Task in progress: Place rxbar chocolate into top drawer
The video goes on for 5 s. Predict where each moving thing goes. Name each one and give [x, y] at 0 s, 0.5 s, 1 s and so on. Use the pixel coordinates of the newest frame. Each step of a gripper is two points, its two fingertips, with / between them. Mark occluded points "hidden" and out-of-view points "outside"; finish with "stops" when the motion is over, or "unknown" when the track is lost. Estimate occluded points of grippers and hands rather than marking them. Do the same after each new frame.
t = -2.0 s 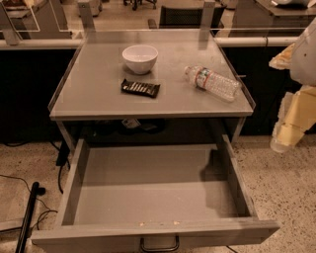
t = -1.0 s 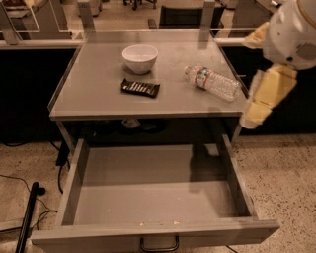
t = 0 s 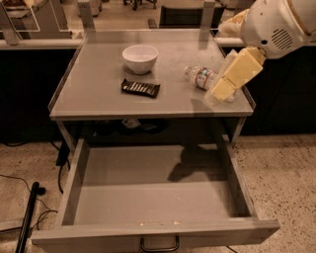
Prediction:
robot gripper: [209, 101]/[219, 29] [185, 90]/[195, 24] [169, 88]/[180, 27] [157, 90]/[169, 34] [149, 94]/[161, 41] [142, 97]/[154, 48] [135, 101]/[147, 55] [132, 102]/[143, 58] [132, 104]/[143, 63] [134, 106]/[145, 68] [135, 109]/[147, 73]

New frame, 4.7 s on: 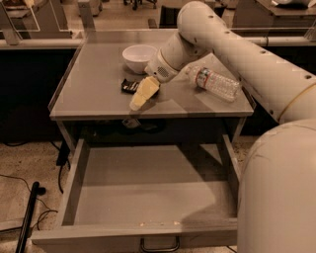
black rxbar chocolate bar: [141, 88] [141, 88] [140, 89] [139, 89] [138, 89] [137, 90] [141, 89] [148, 90] [156, 96] [171, 126] [175, 150]
robot gripper: [134, 107]/[146, 70] [136, 110]/[147, 74] [136, 108]/[146, 77] [135, 104]/[143, 80] [135, 100]/[140, 83] [137, 95]/[139, 85] [141, 94]/[143, 83] [149, 95]/[151, 83] [157, 103]/[159, 87] [168, 135]/[171, 116] [174, 158]/[177, 140]

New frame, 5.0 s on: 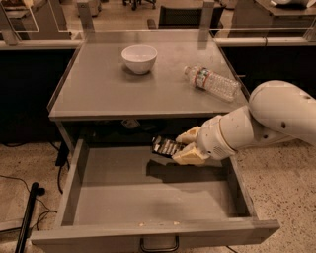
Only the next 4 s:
black rxbar chocolate bar: [175, 150] [174, 151] [171, 159] [168, 169] [165, 179] [166, 181] [166, 181] [165, 187] [166, 191]
robot gripper: [174, 158]/[177, 140] [172, 159]/[175, 141] [170, 166]/[173, 149] [168, 175]/[170, 160] [165, 185]/[168, 171] [165, 187]/[167, 173] [165, 187]/[167, 173] [164, 197]/[169, 172] [165, 211]/[178, 160]

